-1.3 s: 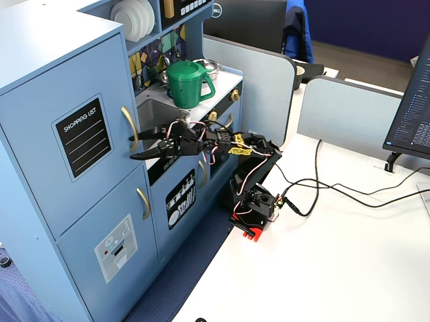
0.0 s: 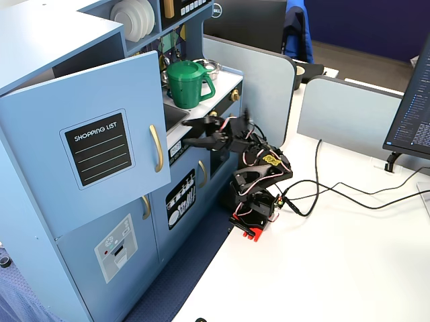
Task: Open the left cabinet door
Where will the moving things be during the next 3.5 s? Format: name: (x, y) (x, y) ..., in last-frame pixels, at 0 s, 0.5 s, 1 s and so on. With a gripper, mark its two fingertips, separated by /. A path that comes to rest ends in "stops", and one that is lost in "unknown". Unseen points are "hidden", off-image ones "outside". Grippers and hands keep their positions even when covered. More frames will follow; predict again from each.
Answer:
blue cabinet door with shopping list: (94, 141) (94, 141) (101, 152) (104, 158) stops
black robot gripper: (182, 123)/(183, 141) (153, 129)/(154, 148) (167, 147)/(171, 167) (161, 143)/(165, 161) (168, 146)/(170, 155) (188, 169)/(191, 172) (200, 183)/(202, 185) (206, 190)/(207, 192)

